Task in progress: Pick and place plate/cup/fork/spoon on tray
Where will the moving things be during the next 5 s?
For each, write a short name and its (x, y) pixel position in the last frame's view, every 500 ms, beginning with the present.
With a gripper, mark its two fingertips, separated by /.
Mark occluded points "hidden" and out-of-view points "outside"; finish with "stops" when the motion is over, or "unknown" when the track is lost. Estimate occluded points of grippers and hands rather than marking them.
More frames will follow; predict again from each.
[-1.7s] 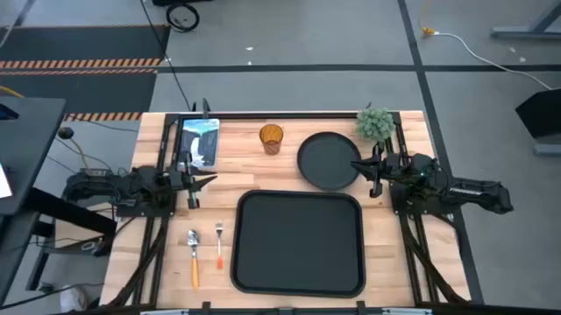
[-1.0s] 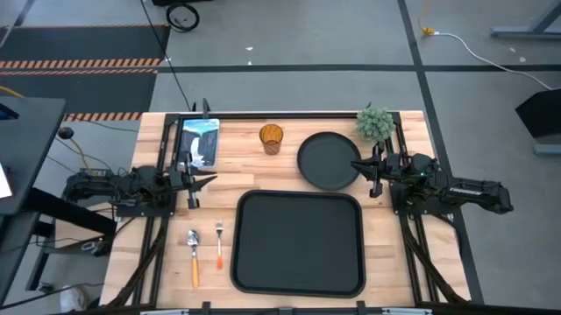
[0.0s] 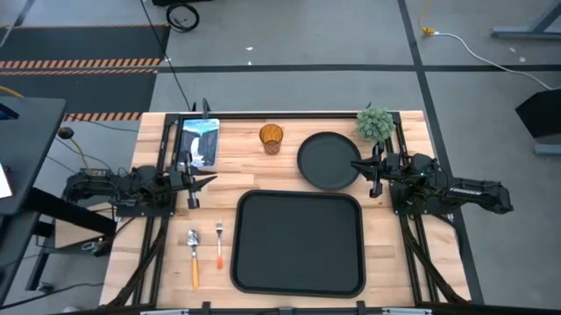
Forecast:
robot's left gripper: (217, 173)/(217, 176) (217, 173)/(217, 176) (217, 173)/(217, 176) (217, 173)/(217, 176) (217, 173)/(217, 176) (217, 173)/(217, 176) (209, 167)/(209, 169) (211, 159)/(211, 162) (221, 164)/(222, 168) (225, 145)/(228, 148) (240, 133)/(243, 136)
robot's right gripper: (351, 164)/(351, 162) (351, 164)/(351, 162) (351, 164)/(351, 162) (351, 164)/(351, 162) (351, 164)/(351, 162) (351, 164)/(351, 162) (354, 159)/(354, 157) (354, 165)/(353, 163) (355, 162)/(355, 160) (342, 154)/(342, 152) (344, 148)/(344, 146)

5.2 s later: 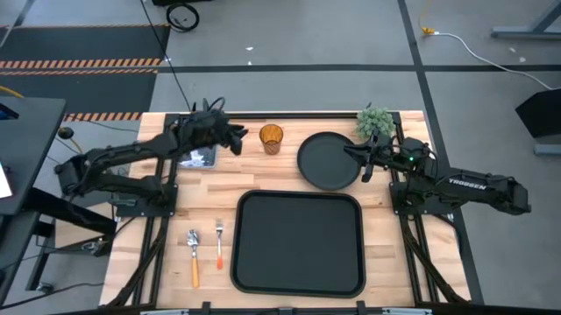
amber cup: (272, 139) (272, 139) (272, 139) (272, 139) (268, 143) (268, 139) (292, 175) (322, 214) (329, 216) (333, 216) (335, 214)
robot's left gripper: (245, 126)/(249, 130) (254, 117)/(262, 122) (262, 121)/(269, 127) (261, 127)/(267, 134) (259, 134)/(262, 136) (265, 130)/(265, 131) (290, 162)/(291, 162) (322, 202)/(322, 203) (332, 206)/(332, 207) (334, 201)/(334, 202) (334, 199)/(334, 203)

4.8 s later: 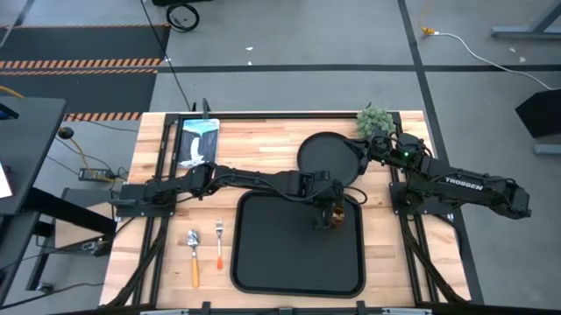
robot's left gripper: (334, 200)/(334, 202) (335, 197)/(335, 204) (335, 189)/(335, 200) (332, 183)/(331, 194) (316, 180)/(314, 190) (298, 169)/(297, 179) (300, 159)/(301, 169) (292, 149)/(295, 156) (288, 146)/(293, 151) (292, 149)/(298, 154) (294, 153)/(301, 160)

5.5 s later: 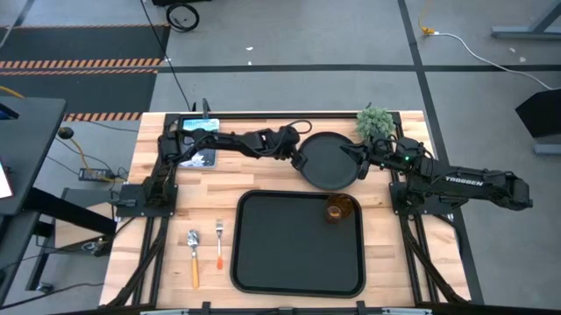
round black plate: (329, 161) (329, 161) (327, 160) (325, 163) (321, 166) (316, 168) (315, 171) (312, 170) (303, 169) (294, 168) (290, 169)
robot's left gripper: (294, 147)/(303, 155) (293, 150)/(303, 158) (293, 152)/(302, 160) (295, 154)/(300, 158) (295, 151)/(297, 153) (293, 149)/(294, 149) (294, 153)/(294, 153) (291, 152)/(292, 152) (282, 144)/(283, 144) (275, 144)/(276, 144) (275, 143)/(275, 143)

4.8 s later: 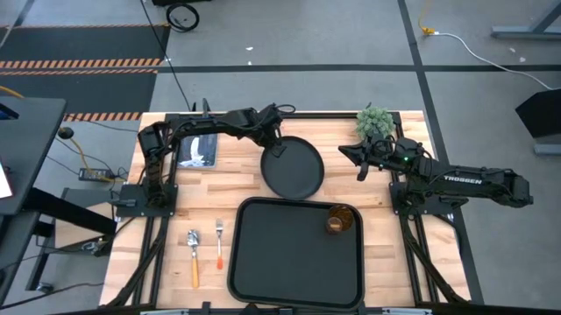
round black plate: (292, 168) (288, 171) (284, 174) (280, 181) (272, 207) (279, 237) (284, 241) (290, 245) (292, 248) (294, 250) (299, 254)
robot's left gripper: (275, 143)/(275, 143) (274, 143)/(275, 143) (271, 136)/(271, 136) (267, 150)/(267, 150) (267, 171)/(267, 172) (275, 198)/(275, 199) (281, 212)/(281, 213) (283, 211)/(284, 215) (272, 203)/(273, 210) (263, 211)/(263, 217) (268, 220)/(268, 225)
robot's right gripper: (339, 148)/(339, 148) (339, 148)/(339, 148) (339, 148)/(339, 148) (339, 148)/(339, 147) (339, 148)/(339, 147) (339, 149)/(339, 148) (337, 160)/(337, 159) (337, 160)/(337, 160) (334, 169)/(334, 169) (343, 186)/(344, 186) (351, 196)/(351, 196)

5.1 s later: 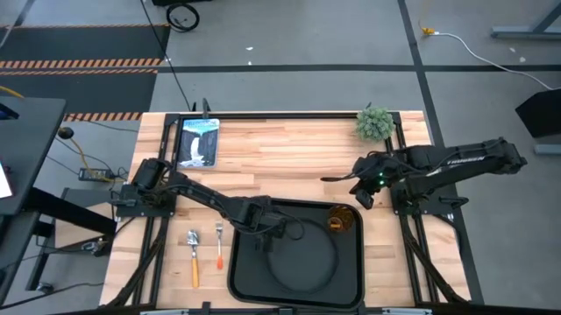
round black plate: (301, 255) (303, 258) (316, 266) stops
robot's left gripper: (273, 224)/(273, 229) (268, 233)/(267, 239) (280, 237)/(279, 243) (248, 227)/(248, 232) (229, 218)/(230, 223) (230, 205)/(233, 210) (233, 201)/(236, 204) (221, 201)/(221, 202) (226, 210)/(226, 210) (225, 215)/(230, 217) (221, 217)/(227, 219)
robot's right gripper: (350, 194)/(351, 193) (355, 190)/(355, 190) (354, 190)/(354, 189) (347, 179)/(348, 178) (342, 173)/(342, 172) (340, 169)/(340, 169) (341, 171)/(341, 170) (340, 168)/(340, 167) (340, 168)/(340, 167) (340, 169)/(340, 169) (339, 173)/(339, 173)

